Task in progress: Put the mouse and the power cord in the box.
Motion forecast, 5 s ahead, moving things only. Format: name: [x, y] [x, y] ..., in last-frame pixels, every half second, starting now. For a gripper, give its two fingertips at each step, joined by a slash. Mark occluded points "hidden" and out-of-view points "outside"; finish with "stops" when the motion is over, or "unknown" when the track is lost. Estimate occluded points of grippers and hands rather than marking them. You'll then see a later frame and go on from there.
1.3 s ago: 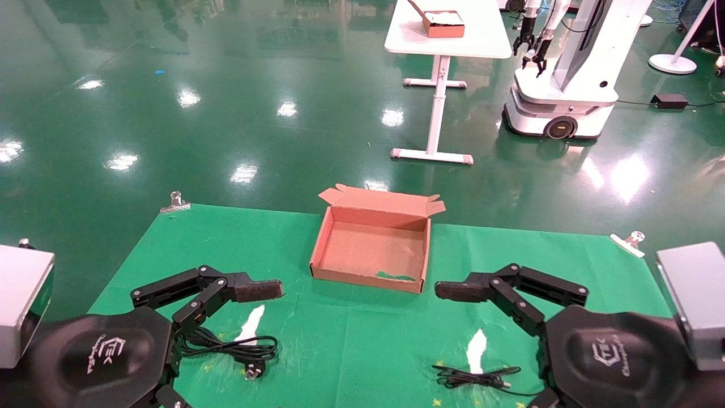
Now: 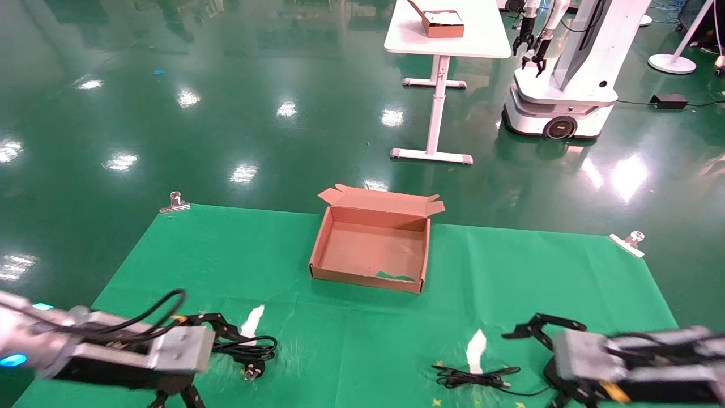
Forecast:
black wired mouse: [562, 375] [562, 375] [562, 375] [562, 375] [562, 375] [561, 368] [513, 297] [423, 222] [389, 259] [383, 262] [382, 260]
coiled black power cord: [229, 350] [229, 350] [229, 350] [229, 350] [229, 350] [226, 347] [251, 268] [273, 138] [250, 139] [286, 191] [375, 216]
robot's left gripper: [235, 390]/[247, 333] [214, 365]/[227, 319] [210, 368]/[224, 322] [211, 366]/[224, 324] [216, 359]/[225, 331] [221, 349]/[224, 338] [261, 266]/[260, 260] [276, 123]/[273, 118] [245, 146]/[242, 141] [291, 190]/[290, 184] [364, 222]/[364, 217]
robot's right gripper: outside/[501, 352] [496, 392]/[486, 342] [499, 399]/[487, 350] [498, 398]/[487, 353] [493, 389]/[486, 361] [488, 375]/[486, 365] [506, 268]/[507, 264] [423, 199]/[425, 195] [390, 236]/[392, 232] [418, 189]/[422, 178] [543, 130]/[560, 94]

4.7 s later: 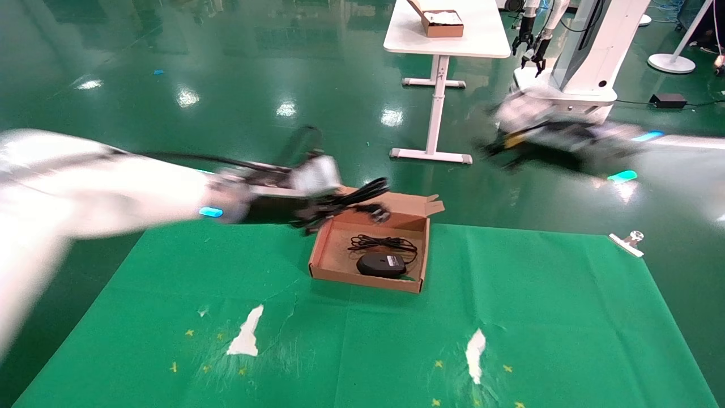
coiled black power cord: [347, 206] [393, 222] [394, 194] [379, 240] [376, 249] stops
robot's left gripper: [327, 206]/[326, 201] [374, 222]/[375, 216] [380, 195]/[380, 189] [384, 218]/[382, 205] [385, 257]/[375, 228] [367, 285]/[350, 237] [322, 331]/[310, 260] [273, 404]/[275, 299] stops
robot's right gripper: [464, 155]/[472, 137] [596, 133]/[618, 83] [683, 138]/[715, 67] [674, 146]/[706, 73] [602, 187]/[623, 119] [537, 245]/[550, 177] [487, 325]/[492, 246] outside/[452, 323] outside/[448, 332] outside/[450, 328] outside/[450, 327]

